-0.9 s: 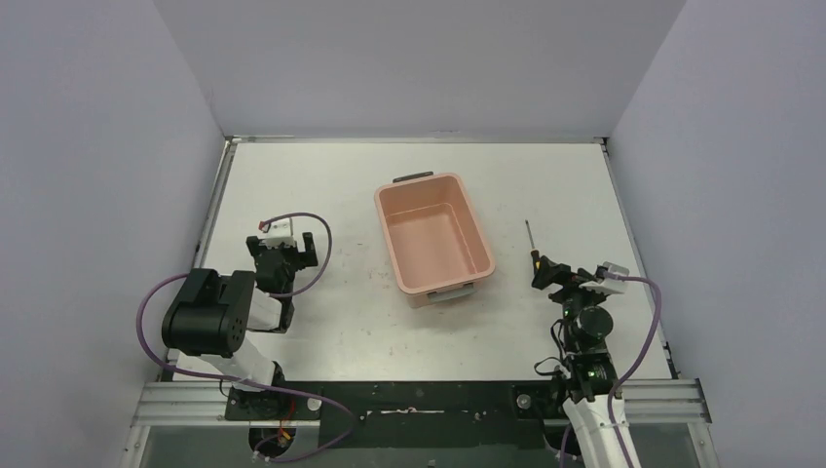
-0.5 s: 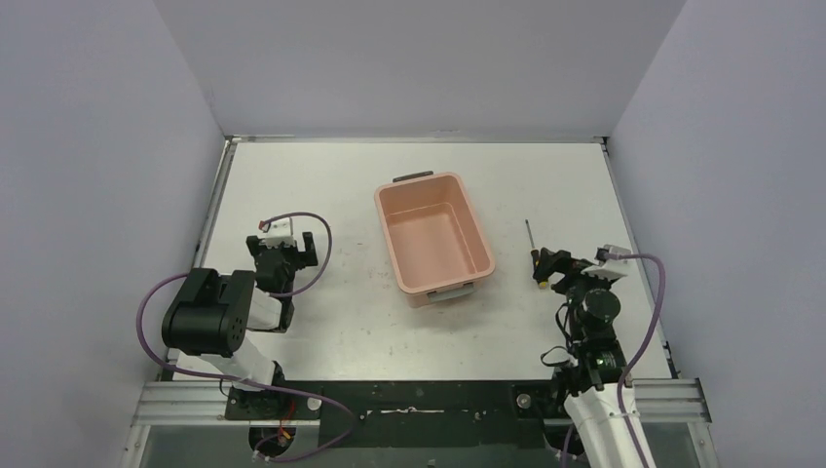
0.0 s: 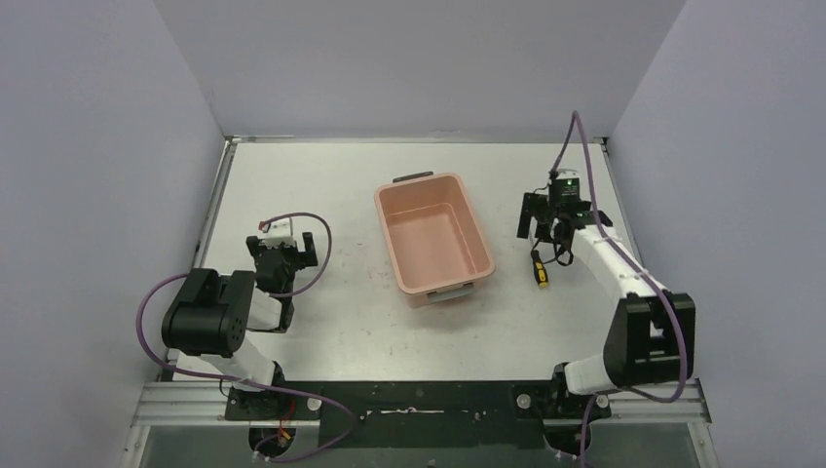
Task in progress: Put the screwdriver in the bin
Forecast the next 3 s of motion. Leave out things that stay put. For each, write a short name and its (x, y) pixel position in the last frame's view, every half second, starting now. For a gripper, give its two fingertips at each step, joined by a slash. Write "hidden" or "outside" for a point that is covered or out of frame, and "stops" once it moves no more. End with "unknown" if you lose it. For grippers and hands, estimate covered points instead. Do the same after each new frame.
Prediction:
screwdriver with black and yellow handle: (534, 256) (534, 256) (478, 226) (426, 205) (426, 225) (427, 244) (427, 253)
right gripper: (523, 237)/(577, 238) (530, 261)/(541, 261) (477, 240)/(487, 239) (428, 227)/(438, 224) (420, 236)/(447, 229) (412, 245)/(456, 233) (409, 240)/(465, 226)

